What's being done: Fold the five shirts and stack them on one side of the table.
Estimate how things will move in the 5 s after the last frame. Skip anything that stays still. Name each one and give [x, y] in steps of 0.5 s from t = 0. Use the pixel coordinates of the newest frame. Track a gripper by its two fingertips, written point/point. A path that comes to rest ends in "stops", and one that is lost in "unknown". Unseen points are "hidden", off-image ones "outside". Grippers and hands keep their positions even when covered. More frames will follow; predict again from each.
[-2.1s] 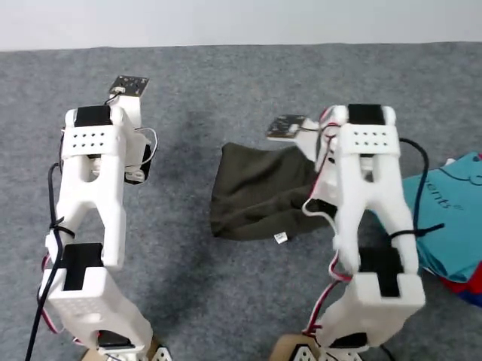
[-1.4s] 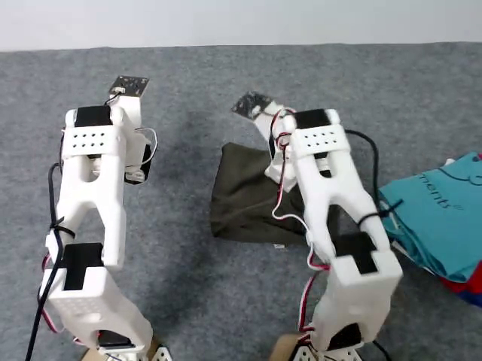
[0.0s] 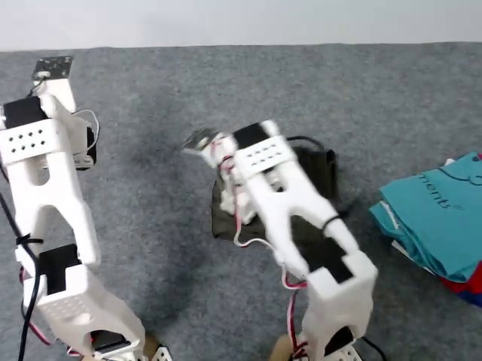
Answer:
left gripper: [59, 170]/[69, 170] [52, 174]/[61, 173] [47, 176]/[56, 175] [47, 176]/[56, 175] [48, 176]/[57, 175] [48, 175]/[57, 174] [48, 175]/[57, 174] [51, 174]/[60, 174] [59, 172]/[68, 172] [66, 170]/[75, 171] [70, 169]/[79, 169]
right gripper: [263, 220]/[269, 214] [260, 206]/[266, 200] [282, 192]/[289, 186] [336, 176]/[343, 171] [306, 165]/[313, 160] [263, 169]/[270, 163] [265, 175]/[272, 169] [286, 194]/[293, 189] [301, 199]/[308, 193] [316, 203]/[323, 198] [313, 210]/[320, 206]

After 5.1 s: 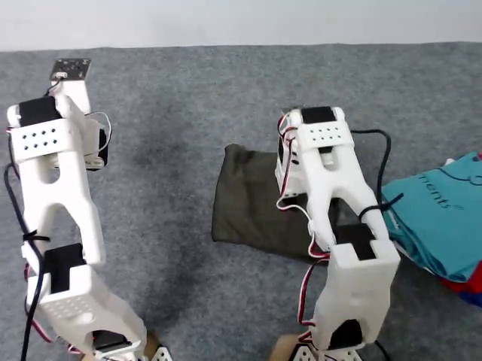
folded dark olive shirt: [275, 202] [275, 202] [272, 194] [269, 187] [266, 179] [263, 170] [260, 161] stops
left gripper: [71, 168]/[80, 169] [71, 168]/[80, 169] [72, 172]/[81, 172] [74, 175]/[83, 175] [75, 176]/[84, 177] [75, 176]/[84, 177] [75, 176]/[84, 177] [75, 176]/[84, 177] [75, 176]/[84, 177] [75, 178]/[84, 179] [77, 183]/[86, 184]
right gripper: [312, 212]/[319, 208] [316, 212]/[326, 208] [313, 196]/[321, 192] [309, 181]/[317, 177] [305, 166]/[312, 162] [301, 151]/[308, 147] [296, 137]/[303, 132] [296, 128]/[307, 126] [299, 124]/[315, 126] [291, 131]/[312, 134] [268, 157]/[289, 156]

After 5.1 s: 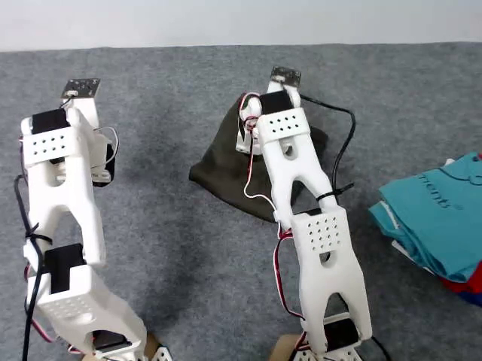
folded dark olive shirt: [258, 158] [258, 158] [262, 147] [305, 106] [358, 86] [418, 146] [438, 162] [460, 202] [459, 221] stops
left gripper: [78, 184]/[87, 185] [78, 184]/[87, 185] [78, 186]/[87, 187] [83, 204]/[92, 205] [87, 220]/[96, 220] stops
right gripper: [264, 162]/[285, 160] [267, 163]/[275, 165] [278, 149]/[285, 150] [317, 111]/[324, 114] [368, 91]/[375, 95] [434, 137]/[441, 142] [459, 156]/[464, 162] [480, 206]/[480, 213] [480, 224]/[480, 233] [478, 208]/[479, 224] [458, 207]/[463, 218]

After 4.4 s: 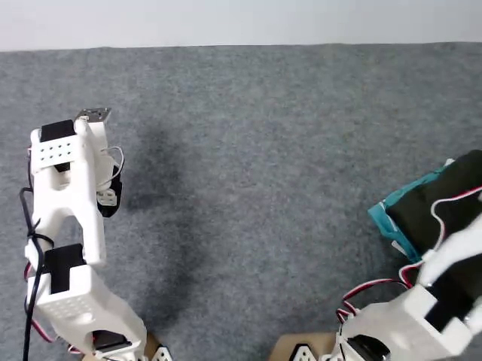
folded dark olive shirt: [459, 221] [456, 221] [456, 220] [458, 219] [460, 219] [455, 220] [446, 223] stops
left gripper: [87, 222]/[96, 222] [87, 222]/[96, 222] [88, 223]/[96, 223] [88, 224]/[96, 224] [89, 226]/[97, 226] [89, 227]/[97, 227] [89, 228]/[97, 228] [93, 221]/[102, 221] [104, 214]/[113, 216] [113, 227]/[122, 229] [118, 237]/[127, 238]
right gripper: [480, 208]/[480, 225] [462, 207]/[466, 219] [454, 207]/[460, 215] [465, 208]/[469, 216] [475, 210]/[477, 218] [459, 209]/[462, 216] [434, 204]/[441, 210] [436, 219]/[444, 223] [414, 253]/[422, 257] [396, 270]/[404, 275] [378, 284]/[387, 287]

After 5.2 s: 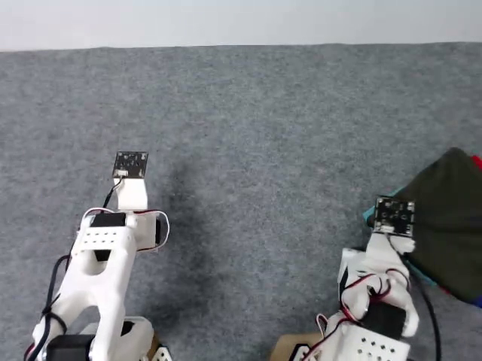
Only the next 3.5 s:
left gripper: [120, 241]/[130, 242] [121, 254]/[130, 256] [118, 267]/[127, 268] [113, 277]/[122, 276] [110, 287]/[119, 286] [110, 294]/[119, 293] stops

